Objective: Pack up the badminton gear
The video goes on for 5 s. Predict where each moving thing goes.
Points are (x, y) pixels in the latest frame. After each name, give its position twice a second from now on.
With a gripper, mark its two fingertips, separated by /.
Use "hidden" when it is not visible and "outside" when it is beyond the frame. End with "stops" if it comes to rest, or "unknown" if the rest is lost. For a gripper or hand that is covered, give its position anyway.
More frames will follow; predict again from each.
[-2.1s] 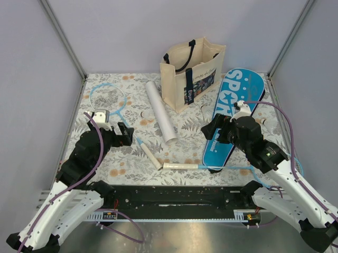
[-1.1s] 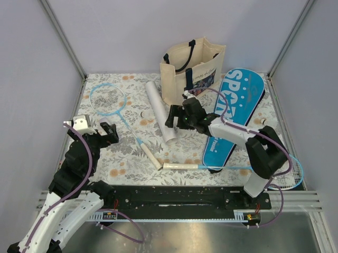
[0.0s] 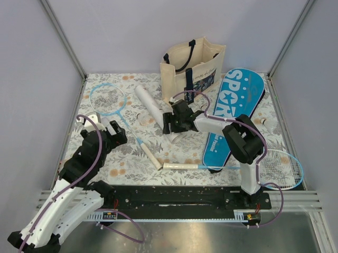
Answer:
white shuttlecock tube: (157, 114) (161, 116) (161, 112) (159, 106) (158, 105) (158, 108) (158, 111) (158, 113) (157, 116) (155, 122) (151, 125)
robot's left gripper: (105, 135)/(123, 129) (116, 130)/(134, 124) (127, 117)/(141, 109) (147, 109)/(157, 107) (156, 107)/(164, 106) (157, 108)/(164, 108) (157, 110)/(166, 110) (156, 113)/(166, 112) (157, 116)/(165, 115) (152, 118)/(161, 123) (145, 124)/(155, 135)
robot's right gripper: (164, 133)/(176, 131) (169, 135)/(180, 133) (173, 139)/(182, 137) (171, 135)/(177, 133) (168, 136)/(172, 135) (163, 139)/(166, 139) (163, 141)/(167, 141) (164, 144)/(168, 143) (164, 146)/(171, 146) (170, 129)/(182, 125) (176, 94)/(185, 89)

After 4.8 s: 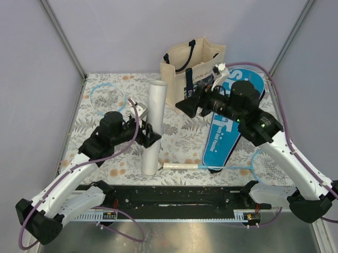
white shuttlecock tube: (154, 126) (147, 122) (146, 126) (145, 130) (144, 130) (140, 130) (125, 126) (128, 127) (130, 129) stops
robot's left gripper: (151, 126)/(160, 135) (141, 125)/(151, 137) (140, 127)/(150, 140) (139, 130)/(149, 142) (139, 129)/(149, 141) (131, 130)/(142, 140) (119, 125)/(133, 133) (124, 127)/(137, 135) (126, 127)/(139, 137) stops
robot's right gripper: (176, 104)/(187, 100) (171, 95)/(178, 91) (162, 101)/(167, 98) (163, 105)/(163, 105) (169, 100)/(169, 100) (180, 100)/(180, 100) (175, 130)/(175, 130) (176, 130)/(181, 130) (201, 111)/(206, 115) (204, 109)/(209, 115) (207, 108)/(209, 111)

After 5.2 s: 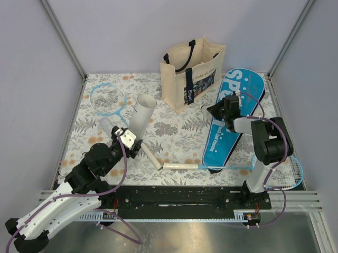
white shuttlecock tube: (134, 131) (141, 132) (145, 134) (147, 136) (147, 138) (147, 137) (145, 135) (141, 133) (142, 134) (145, 133) (145, 132)
white shuttlecock: (206, 112) (205, 100) (197, 104) (186, 123) (175, 125) hidden hidden hidden hidden hidden hidden
robot's left gripper: (130, 129)/(142, 139) (137, 135)/(147, 147) (136, 133)/(144, 146) (138, 134)/(144, 148) (140, 135)/(145, 150) (140, 135)/(145, 150) (136, 134)/(143, 148) (135, 132)/(145, 144) (138, 133)/(148, 145) (140, 134)/(150, 146) (141, 131)/(150, 143)
robot's right gripper: (209, 108)/(209, 108) (213, 89)/(213, 89) (199, 109)/(199, 109) (192, 123)/(192, 123) (175, 128)/(175, 128) (170, 129)/(170, 129) (182, 111)/(186, 108) (230, 89)/(239, 92) (258, 105)/(270, 114) (269, 114)/(279, 125) (266, 117)/(274, 127)

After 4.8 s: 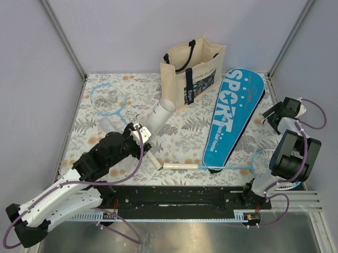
white shuttlecock tube: (145, 132) (146, 132) (146, 133) (145, 134) (147, 136) (149, 136) (149, 139) (149, 137) (143, 130) (124, 125) (119, 130)
white shuttlecock: (268, 124) (269, 123) (264, 114) (237, 102) (197, 106) (186, 119) hidden hidden hidden hidden hidden
robot's left gripper: (140, 131)/(150, 143) (141, 131)/(151, 143) (139, 130)/(149, 142) (140, 132)/(148, 145) (137, 135)/(144, 149) (141, 133)/(146, 148) (143, 134)/(147, 149) (143, 133)/(148, 148) (134, 129)/(143, 141) (116, 122)/(129, 131) (111, 125)/(125, 133)
robot's right gripper: (267, 117)/(276, 128) (269, 120)/(270, 121) (270, 113)/(270, 113) (242, 92)/(242, 92) (204, 108)/(204, 108) (191, 122)/(191, 122) (174, 131)/(174, 131) (171, 127)/(172, 125) (185, 109)/(192, 105) (177, 106)/(184, 110) (149, 112)/(156, 117)

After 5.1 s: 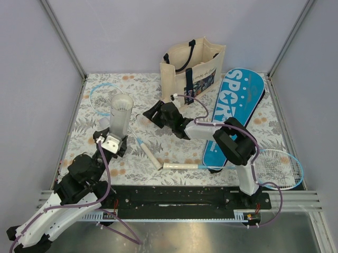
white shuttlecock tube: (117, 131) (118, 133) (118, 134) (125, 137) (135, 139) (139, 139) (142, 140) (144, 140) (143, 139) (143, 131) (144, 121)
white shuttlecock: (142, 120) (142, 120) (147, 119) (170, 113) (180, 100) (183, 107) (173, 120) hidden hidden hidden hidden
robot's left gripper: (113, 127)/(127, 134) (112, 130)/(126, 139) (112, 132)/(126, 140) (120, 135)/(133, 145) (129, 138)/(139, 149) (132, 136)/(140, 148) (137, 135)/(144, 148) (139, 135)/(145, 149) (138, 135)/(145, 148) (141, 131)/(151, 142) (145, 120)/(156, 128)
robot's right gripper: (144, 113)/(151, 119) (137, 112)/(143, 117) (149, 120)/(149, 120) (169, 112)/(169, 112) (183, 103)/(183, 103) (190, 110)/(190, 110) (177, 124)/(177, 124) (165, 128)/(165, 128) (166, 128)/(170, 121) (182, 124)/(192, 110) (168, 137)/(174, 126)

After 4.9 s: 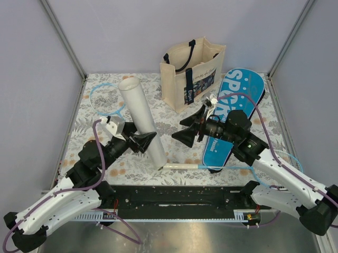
white shuttlecock tube: (143, 121) (145, 122) (147, 123) (142, 122) (158, 105) (165, 105) (170, 107) (172, 111) stops
robot's left gripper: (145, 123)/(156, 131) (150, 123)/(159, 131) (151, 124)/(159, 134) (141, 121)/(154, 135) (126, 123)/(145, 130) (96, 132)/(114, 123) (87, 148)/(96, 133) (84, 161)/(84, 145) (86, 161)/(84, 150) (84, 155)/(84, 155) (86, 137)/(86, 137)
robot's right gripper: (172, 134)/(180, 122) (158, 146)/(161, 135) (154, 147)/(153, 138) (159, 138)/(155, 131) (168, 120)/(166, 116) (171, 115)/(173, 114) (175, 119)/(178, 117) (176, 124)/(180, 122) (176, 123)/(181, 121) (176, 123)/(181, 121) (178, 123)/(184, 118)

